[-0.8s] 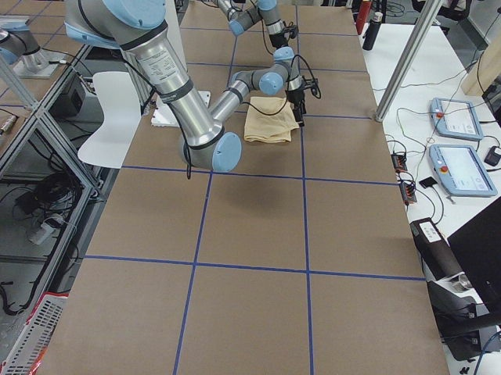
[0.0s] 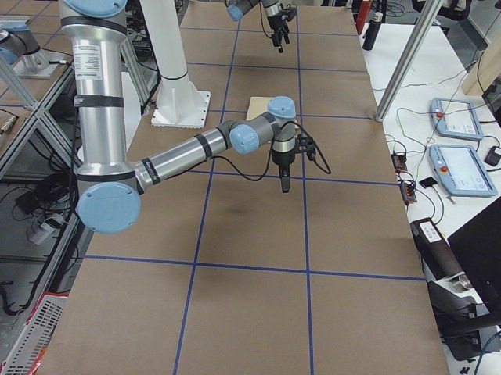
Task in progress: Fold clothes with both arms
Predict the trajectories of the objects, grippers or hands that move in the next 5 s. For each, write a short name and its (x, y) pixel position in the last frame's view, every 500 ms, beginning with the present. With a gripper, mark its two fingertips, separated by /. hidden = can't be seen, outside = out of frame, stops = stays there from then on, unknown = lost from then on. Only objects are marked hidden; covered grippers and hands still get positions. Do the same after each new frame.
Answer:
robot's left gripper: (288, 46)/(282, 54) (289, 16)/(283, 24) outside outside outside/(269, 1) stops
robot's right gripper: (284, 173)/(286, 190) (265, 221)/(266, 244) (266, 235)/(268, 262) (271, 229)/(273, 256) (268, 231)/(269, 258) (267, 232)/(268, 258) (268, 231)/(269, 258) (270, 230)/(272, 257) (270, 230)/(273, 256) (269, 230)/(271, 257) (266, 228)/(267, 255)

